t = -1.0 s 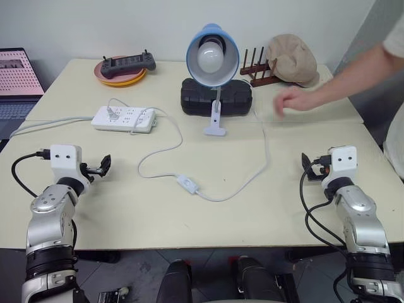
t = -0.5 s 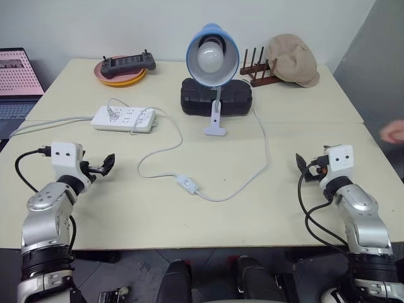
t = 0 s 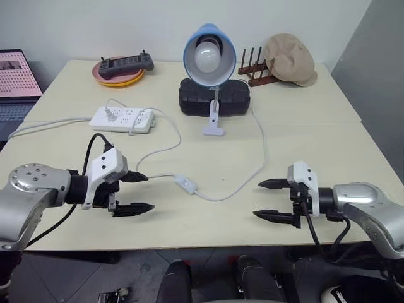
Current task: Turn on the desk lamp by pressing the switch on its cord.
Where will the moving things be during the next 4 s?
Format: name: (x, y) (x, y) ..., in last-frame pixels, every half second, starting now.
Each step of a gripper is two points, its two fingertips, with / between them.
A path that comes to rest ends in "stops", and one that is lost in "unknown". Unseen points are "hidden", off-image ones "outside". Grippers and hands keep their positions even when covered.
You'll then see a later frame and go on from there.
white inline cord switch: (186, 184) (184, 185) (184, 186) (186, 179) (191, 171) (196, 163) (199, 158) stops
left gripper: (155, 206)/(148, 179) (146, 208)/(136, 181) (139, 211)/(126, 184) (141, 205)/(128, 179) (166, 184)/(155, 172) (190, 163)/(183, 165) (205, 153)/(199, 162) (201, 156)/(196, 162) (200, 156)/(196, 161)
right gripper: (253, 213)/(258, 184) (201, 202)/(211, 176) (181, 206)/(192, 181) (187, 189)/(193, 177) (193, 180)/(199, 168) (199, 172)/(204, 159) (204, 167)/(208, 154) stops

